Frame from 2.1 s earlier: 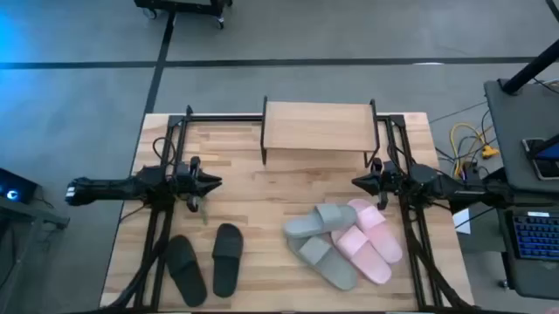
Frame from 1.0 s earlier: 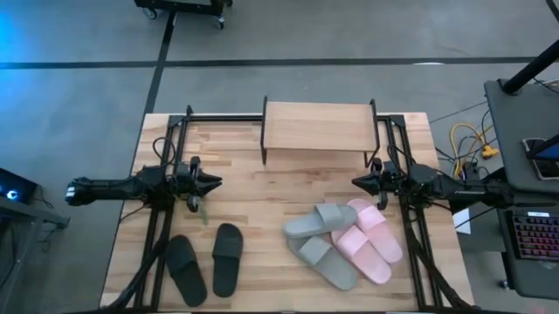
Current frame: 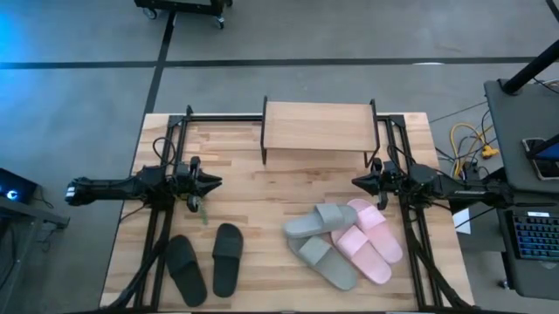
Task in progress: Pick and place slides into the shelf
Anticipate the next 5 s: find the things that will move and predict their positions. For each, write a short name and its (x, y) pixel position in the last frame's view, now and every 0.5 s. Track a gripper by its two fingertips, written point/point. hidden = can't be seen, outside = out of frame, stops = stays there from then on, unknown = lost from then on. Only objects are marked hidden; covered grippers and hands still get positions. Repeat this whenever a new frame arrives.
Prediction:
robot's left gripper: (220, 180)/(220, 183) (220, 180)/(220, 183) (220, 180)/(220, 183) (220, 180)/(220, 183) (220, 177)/(220, 180) (218, 174)/(217, 175) (215, 172)/(214, 173) (218, 174)/(217, 175) (222, 179)/(221, 180) stops
robot's right gripper: (352, 181)/(352, 181) (352, 181)/(352, 181) (374, 168)/(374, 168) (356, 184)/(356, 184) (331, 190)/(331, 190) (305, 185)/(305, 185) (312, 192)/(312, 192) (325, 209)/(333, 201) (322, 217)/(331, 208) (322, 221)/(330, 212) (328, 214)/(329, 213)

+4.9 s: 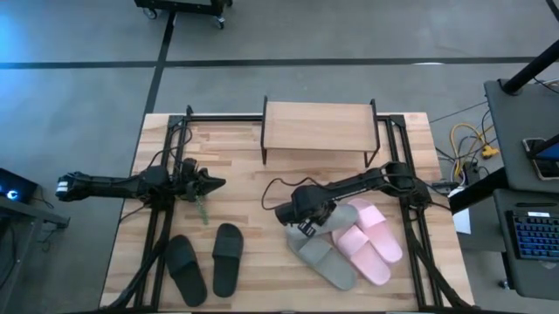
gray slide sandal: (321, 221) (309, 210) (308, 166) (314, 127) (313, 120) stops
gray slide sandal: (322, 260) (322, 260) (322, 260) (322, 260) (322, 260) (322, 260) (322, 260) (322, 260) (323, 250) (326, 225) (329, 201)
robot's left gripper: (224, 182)/(224, 183) (224, 182)/(224, 183) (225, 182)/(224, 183) (224, 180)/(224, 181) (223, 172)/(223, 173) (222, 168)/(222, 169) (222, 168)/(222, 170) stops
robot's right gripper: (326, 215)/(329, 211) (320, 207)/(320, 206) (308, 151)/(309, 151) (317, 113)/(317, 113) (310, 109)/(310, 109) (320, 117)/(321, 110) (332, 160)/(344, 153) (336, 233)/(349, 234) (320, 260)/(332, 262) (314, 247)/(324, 249) (309, 234)/(309, 234)

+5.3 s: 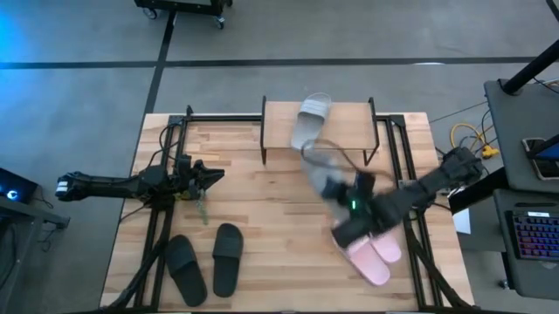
gray slide sandal: (330, 186) (338, 162) (346, 139) (355, 115) (355, 115) (355, 115) (355, 115) (353, 116) (334, 123) (329, 125) (329, 125)
robot's right gripper: (329, 175)/(329, 175) (362, 114)/(363, 115) (345, 104)/(347, 106) (335, 108)/(343, 111) (336, 114)/(347, 112) (362, 105)/(366, 103) (371, 97)/(373, 96) (362, 105)/(362, 105) (354, 104)/(354, 104) (344, 133)/(345, 132) (299, 166)/(300, 165)

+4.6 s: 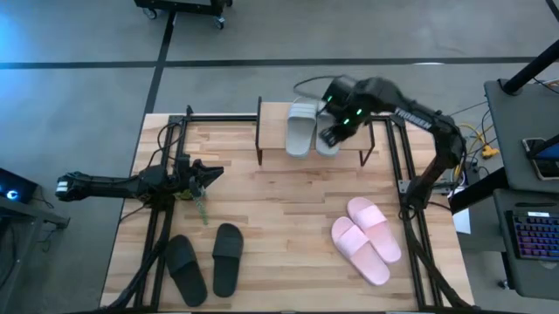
robot's left gripper: (222, 169)/(222, 171) (222, 169)/(222, 171) (223, 170)/(223, 172) (224, 172)/(224, 173) (224, 172)/(224, 174) (224, 172)/(224, 174) (216, 188)/(216, 188) (205, 209)/(205, 212) (195, 238)/(197, 243) (183, 269)/(188, 275) (176, 260)/(184, 268)
robot's right gripper: (334, 143)/(334, 143) (297, 170)/(298, 169) (298, 162)/(298, 162) (307, 163)/(307, 163) (326, 152)/(327, 151) (322, 200)/(322, 199) (305, 221)/(305, 221) (334, 219)/(336, 216) (351, 194)/(358, 186) (356, 186)/(364, 177) (351, 194)/(358, 185)

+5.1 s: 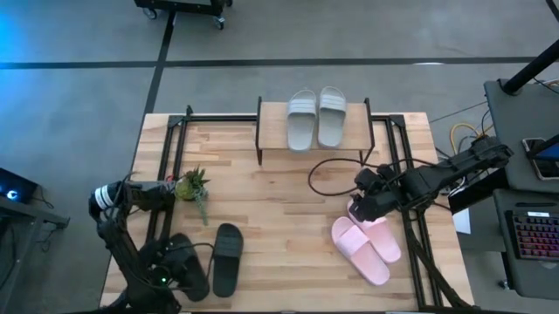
black slide sandal: (188, 267) (195, 259) (230, 235) (270, 200) (277, 189) (276, 192) stops
black slide sandal: (227, 260) (227, 260) (227, 260) (227, 260) (227, 260) (227, 260) (227, 260) (227, 260) (227, 260) (233, 255) (252, 241)
robot's left gripper: (173, 257)/(181, 264) (177, 255)/(178, 255) (218, 201)/(218, 201) (271, 176)/(271, 176) (278, 172)/(279, 174) (271, 176)/(276, 187) (271, 174)/(276, 185) (237, 223)/(237, 237) (229, 250)/(230, 264) (228, 243)/(229, 252) (258, 222)/(258, 222)
robot's right gripper: (351, 195)/(358, 186) (351, 193)/(359, 185) (339, 181)/(347, 173) (342, 178)/(349, 170) (348, 178)/(355, 169) (349, 179)/(356, 170) (349, 179)/(356, 170) (349, 179)/(356, 170) (350, 175)/(357, 167) stops

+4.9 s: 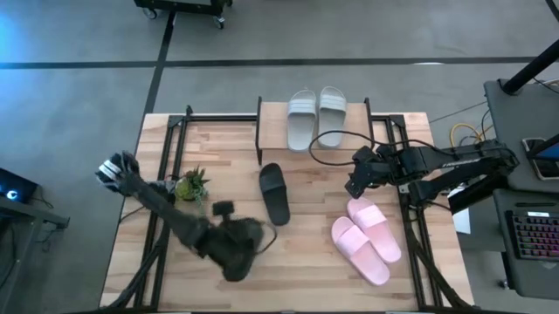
black slide sandal: (242, 249) (291, 205) (313, 198) (304, 196) (297, 194) (297, 194) (298, 195) (301, 195) stops
robot's left gripper: (245, 230)/(245, 230) (291, 186)/(291, 186) (308, 177)/(308, 177) (295, 175)/(300, 182) (290, 181)/(298, 193) (254, 202)/(266, 208) (253, 195)/(259, 196) (263, 183)/(266, 184) (254, 187)/(257, 189) (247, 191)/(249, 194) (247, 192)/(249, 196)
robot's right gripper: (350, 174)/(357, 166) (350, 174)/(358, 166) (357, 175)/(365, 166) (357, 177)/(364, 168) (357, 183)/(364, 175) (338, 194)/(344, 186) (334, 202)/(340, 193) (333, 202)/(339, 193) (331, 206)/(335, 198) (324, 208)/(324, 206) (316, 198)/(316, 198)

